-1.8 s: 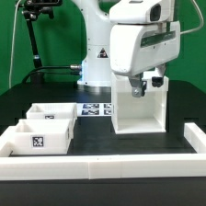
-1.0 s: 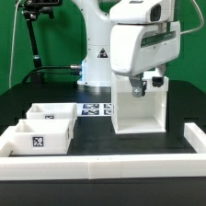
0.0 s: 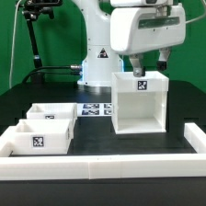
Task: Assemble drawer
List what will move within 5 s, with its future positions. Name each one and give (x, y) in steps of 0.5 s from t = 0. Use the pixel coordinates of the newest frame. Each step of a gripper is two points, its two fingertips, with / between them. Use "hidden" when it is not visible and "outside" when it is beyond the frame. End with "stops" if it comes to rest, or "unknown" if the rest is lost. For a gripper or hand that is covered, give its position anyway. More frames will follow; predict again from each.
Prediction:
large white drawer housing: (140, 102) (140, 102) (140, 102) (140, 102) (140, 102) (139, 103) (137, 104) (137, 111) (137, 116) (134, 116) (137, 115)
gripper: (143, 76)/(160, 70) (143, 69)/(169, 67) (143, 72)/(169, 69) (145, 76)/(173, 74) (146, 82)/(171, 80) (158, 84)/(163, 83) (160, 83)/(161, 83) (158, 88)/(159, 88) (161, 94)/(163, 94) (161, 95)/(163, 95) (164, 96)/(166, 96)

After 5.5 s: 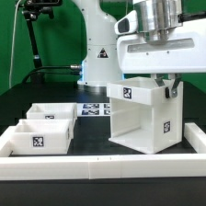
large white drawer housing: (146, 114) (161, 116) (168, 114) (174, 118) (174, 119) (176, 123) (176, 126) (175, 127) stops
gripper: (167, 97)/(169, 97) (173, 100)/(174, 100) (178, 99)/(179, 99) (187, 103)/(188, 103) (187, 103)/(188, 103) (191, 107)/(192, 107) (191, 108)/(192, 109) (185, 106)/(200, 112) (177, 94)/(200, 98) (143, 75)/(173, 72) (122, 77)/(160, 73)

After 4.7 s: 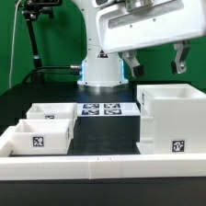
gripper: (142, 76)/(176, 72) (105, 77)/(144, 72) (74, 90)/(111, 87) (69, 94)/(105, 92) (52, 111)/(86, 111) (50, 116)/(84, 116) (49, 126)/(81, 126) (49, 129)/(81, 129) (47, 133)/(79, 133) (51, 137)/(83, 136) (57, 137)/(77, 137)

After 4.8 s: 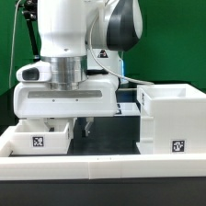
small white drawer with knob: (41, 136) (41, 136) (42, 135) (47, 131) (55, 125) (67, 127) (82, 131) (99, 133) (105, 140) (111, 141) (117, 142)
gripper: (53, 137)/(81, 136) (65, 137)/(69, 137) (66, 137)/(68, 137) (77, 123)/(79, 123) (75, 123)/(77, 123) (77, 124)/(78, 123) (74, 126)/(75, 126) (85, 128)/(84, 127) (90, 134)/(90, 133) (99, 136)/(99, 135) (102, 136)/(102, 136)

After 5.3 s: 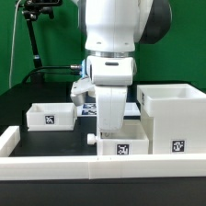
small white drawer with knob: (121, 143) (125, 144) (127, 144) (127, 144) (129, 145) stops
gripper: (106, 136)/(106, 135) (107, 137)/(107, 136) (111, 137)/(111, 136) (109, 138)/(109, 137) (113, 138)/(113, 137) (117, 139)/(117, 138) (116, 140)/(116, 139) (117, 141)/(117, 140) (116, 140)/(116, 140) (115, 141)/(115, 140) (114, 141)/(114, 140)

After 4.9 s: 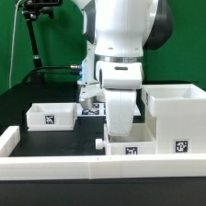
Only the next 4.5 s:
small white drawer with knob: (129, 146) (131, 146) (134, 146) (135, 146) (135, 147) (136, 147) (136, 147) (138, 147) (144, 146) (150, 146)
gripper: (114, 141)/(114, 140) (114, 142)/(114, 141) (119, 142)/(119, 141) (120, 142)/(120, 141) (119, 134)/(118, 127) (97, 122)/(95, 111) (77, 132)/(76, 119) (70, 140)/(67, 126) (87, 149)/(84, 132) (109, 148)/(107, 131)

